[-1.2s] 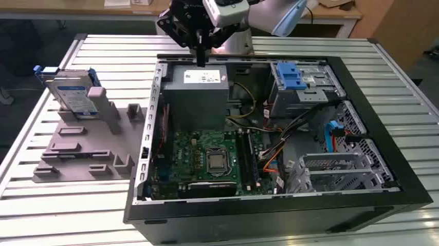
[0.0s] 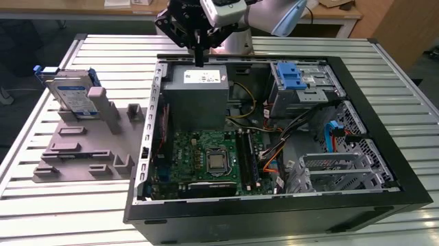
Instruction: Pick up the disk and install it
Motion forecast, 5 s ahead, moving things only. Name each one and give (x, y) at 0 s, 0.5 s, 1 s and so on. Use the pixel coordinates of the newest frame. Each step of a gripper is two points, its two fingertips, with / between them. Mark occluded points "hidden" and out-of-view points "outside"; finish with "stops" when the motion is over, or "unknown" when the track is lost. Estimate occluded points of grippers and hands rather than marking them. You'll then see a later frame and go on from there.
black robot gripper: (197, 66)/(201, 66) (196, 66)/(200, 66) (195, 66)/(199, 66) (194, 66)/(198, 66) (192, 66)/(197, 66) (191, 67)/(196, 67) (191, 67)/(195, 67) stops

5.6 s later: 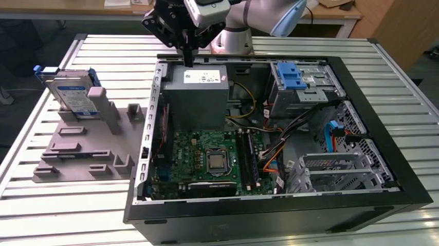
black robot gripper: (187, 67)/(191, 67) (186, 67)/(190, 67) (185, 67)/(189, 67) (185, 67)/(189, 67) (184, 67)/(188, 67) (183, 67)/(188, 67) (182, 67)/(187, 67) (181, 67)/(185, 67) (179, 67)/(183, 67) stops

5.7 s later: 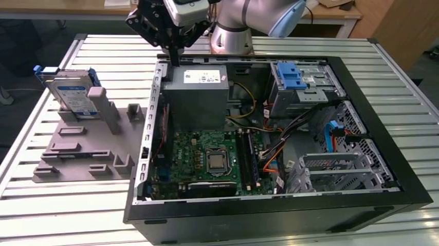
black robot gripper: (174, 66)/(178, 66) (173, 66)/(177, 66) (171, 66)/(175, 66) (169, 66)/(173, 66) (166, 65)/(170, 65) (163, 64)/(167, 64) (161, 64)/(165, 64) (160, 64)/(164, 64) (159, 64)/(163, 64) stops

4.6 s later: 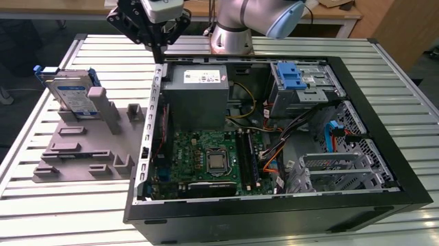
black robot gripper: (157, 64)/(161, 64) (156, 64)/(160, 64) (154, 64)/(158, 64) (152, 64)/(156, 64) (151, 64)/(155, 64) (150, 64)/(154, 64) (149, 64)/(153, 64) (148, 64)/(152, 64) stops

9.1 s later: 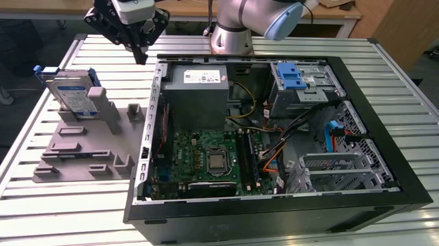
black robot gripper: (139, 64)/(143, 64) (138, 64)/(142, 64) (138, 64)/(142, 64) (137, 64)/(141, 64) (136, 64)/(141, 64) (135, 64)/(139, 64) (133, 64)/(138, 64) (132, 64)/(137, 64) (131, 64)/(135, 64) stops

